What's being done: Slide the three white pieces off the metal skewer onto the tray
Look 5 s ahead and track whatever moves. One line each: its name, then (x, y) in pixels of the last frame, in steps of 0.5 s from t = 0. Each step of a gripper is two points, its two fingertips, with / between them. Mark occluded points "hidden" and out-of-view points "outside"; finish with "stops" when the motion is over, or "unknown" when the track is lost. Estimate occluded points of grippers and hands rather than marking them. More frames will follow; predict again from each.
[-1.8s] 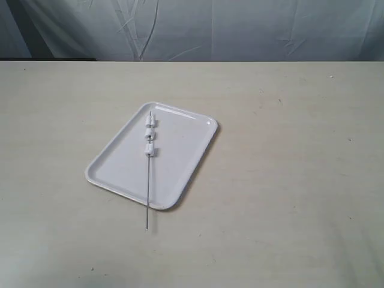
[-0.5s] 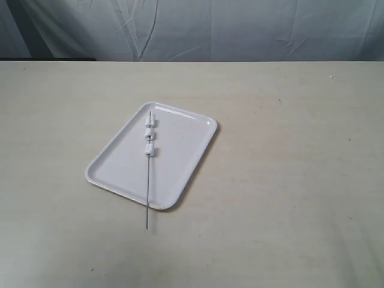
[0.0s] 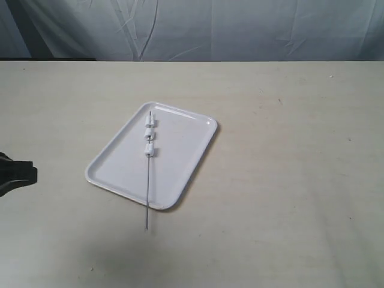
robot's left gripper: (36, 174)/(36, 174) (94, 172)/(94, 172) (94, 147)/(97, 145) (127, 170)/(131, 168) (141, 163)/(148, 160) (137, 169)/(149, 164) (140, 177)/(152, 171) (143, 175)/(152, 170) (138, 166)/(138, 166) (142, 174)/(145, 174) (148, 174)/(160, 174)
robot's right gripper: outside outside (273, 112)/(302, 121) (264, 125)/(291, 135) (263, 123)/(289, 130) (267, 125)/(286, 130) (272, 129)/(285, 131) (272, 128)/(285, 130) (271, 126)/(285, 129) (271, 124)/(283, 128) (268, 125)/(281, 129)

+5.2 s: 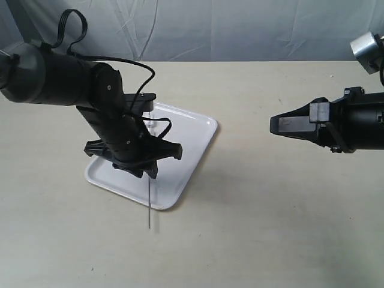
metal skewer: (149, 170) (149, 170) (154, 169) (133, 134) (126, 146) (127, 162) (130, 175) (133, 189) (133, 195) (132, 198) (130, 201)
white piece: (150, 122) (150, 122) (170, 121) (171, 70) (159, 70) (154, 84) (154, 97) (155, 110) (157, 111) (159, 110) (158, 122)
white piece: (149, 134) (149, 134) (165, 133) (160, 87) (150, 90) (146, 104) (147, 116) (149, 128) (150, 133) (152, 137) (150, 141)
white piece: hidden hidden hidden (145, 98) (139, 114) (137, 129) (139, 141) (141, 153) (142, 158) (143, 161) (141, 165)
robot's left gripper: (144, 176)/(158, 176) (147, 183)/(161, 182) (154, 182)/(156, 182) (133, 142)/(135, 142) (137, 158)/(138, 157) (142, 186)/(143, 186) (141, 197)/(142, 197) (142, 201)/(142, 201) (145, 196)/(145, 195) (144, 202)/(144, 202) (143, 221)/(144, 220)
robot's right gripper: (268, 125)/(281, 129) (268, 125)/(281, 129) (268, 124)/(280, 128) (268, 124)/(280, 128) (258, 120)/(268, 128) (223, 122)/(230, 132) (177, 97)/(186, 111) (151, 104)/(161, 116) (152, 109)/(159, 117) (154, 111)/(161, 118) (160, 112)/(168, 118)

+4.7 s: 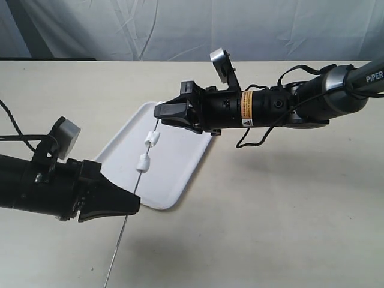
metal skewer: (132, 200) (128, 201) (125, 203) (126, 190) (128, 180) (130, 179) (130, 183) (129, 191) (128, 212) (127, 218) (127, 212)
white piece: (160, 110) (156, 130) (153, 150) (152, 154) stops
white piece: (152, 139) (148, 142) (143, 145) (139, 135) (138, 128) (140, 126) (142, 126) (146, 125) (153, 125) (152, 132) (146, 125)
white piece: (143, 163) (139, 165) (135, 168) (133, 157) (134, 149) (136, 147) (137, 150) (137, 157) (137, 176) (136, 185) (134, 178)
robot's left gripper: (143, 207)/(143, 206) (138, 229)/(139, 229) (133, 209)/(133, 208) (134, 194)/(135, 194) (137, 185)/(137, 185) (139, 187)/(140, 186) (140, 190)/(140, 189) (139, 195)/(140, 195) (136, 227)/(137, 226) (138, 225)/(138, 224) (136, 220)/(136, 219)
robot's right gripper: (155, 112)/(162, 118) (159, 98)/(167, 104) (161, 113)/(170, 117) (160, 125)/(170, 130) (143, 122)/(153, 131) (136, 122)/(146, 130) (140, 124)/(146, 129) (144, 124)/(151, 128) (151, 104)/(158, 108) (153, 115)/(168, 119) (141, 123)/(154, 127)

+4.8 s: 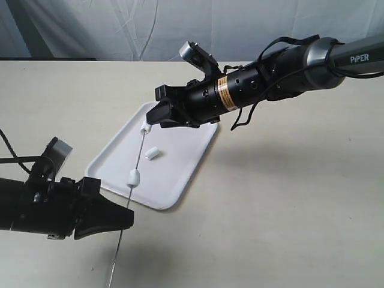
metal skewer: (126, 214) (128, 211) (131, 208) (128, 222) (125, 219) (124, 218) (129, 214) (130, 199) (127, 188) (130, 178) (134, 171)
white piece: (152, 154) (152, 154) (152, 154) (152, 154) (152, 154) (152, 154) (158, 159) stops
white piece: (146, 127) (146, 121) (145, 115) (148, 130) (139, 127) (136, 127) (133, 134) stops
white piece: (133, 178) (134, 178) (136, 177) (134, 191) (130, 187) (129, 184) (137, 183) (138, 171) (133, 160) (134, 149) (137, 144)
robot's left gripper: (136, 220)/(136, 220) (137, 220)/(138, 219) (140, 222)/(141, 221) (137, 238)/(138, 237) (132, 229)/(133, 228) (135, 227)/(136, 226) (135, 228)/(136, 228) (129, 191)/(129, 190) (132, 184)/(132, 183) (143, 176)/(143, 176) (143, 176)/(144, 175)
robot's right gripper: (147, 119)/(160, 123) (140, 124)/(152, 128) (149, 122)/(155, 123) (160, 115)/(166, 116) (144, 130)/(149, 131) (132, 137)/(138, 137) (150, 123)/(155, 125) (150, 123)/(157, 126) (139, 129)/(151, 134) (133, 138)/(147, 142) (123, 139)/(135, 144)

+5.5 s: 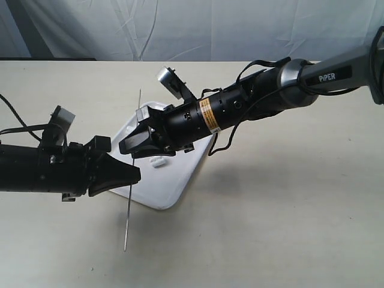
metal skewer: (132, 170) (132, 170) (131, 170) (131, 179) (130, 214) (128, 252) (115, 240) (105, 217) (122, 195) (138, 174) (147, 165)
white piece: (134, 146) (134, 146) (134, 146) (135, 144) (140, 132) (142, 134) (127, 147) (112, 159) hidden hidden hidden
robot's left gripper: (141, 176)/(142, 176) (140, 176)/(141, 176) (140, 176)/(141, 176) (140, 183)/(141, 182) (141, 213)/(142, 213) outside outside (107, 237)/(108, 237) (95, 158)/(95, 157) (125, 172)/(127, 170) (97, 142)/(97, 142)
robot's right gripper: (120, 148)/(131, 154) (120, 148)/(131, 154) (122, 149)/(130, 153) (124, 147)/(132, 151) (130, 132)/(139, 135) (137, 131)/(146, 133) (142, 128)/(157, 130) (165, 69)/(174, 69) (171, 72)/(180, 71) (167, 75)/(175, 75) (179, 13)/(185, 12)

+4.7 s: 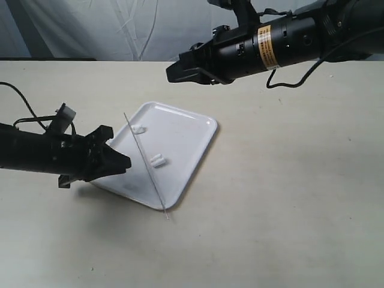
robot's left gripper: (125, 167)/(130, 162) (56, 104)/(56, 104) outside outside outside outside outside outside outside outside outside
robot's right gripper: (166, 76)/(174, 75) (232, 25)/(236, 23) (323, 39)/(329, 37) (347, 41)/(354, 39) (348, 41)/(354, 40) outside outside outside outside outside outside

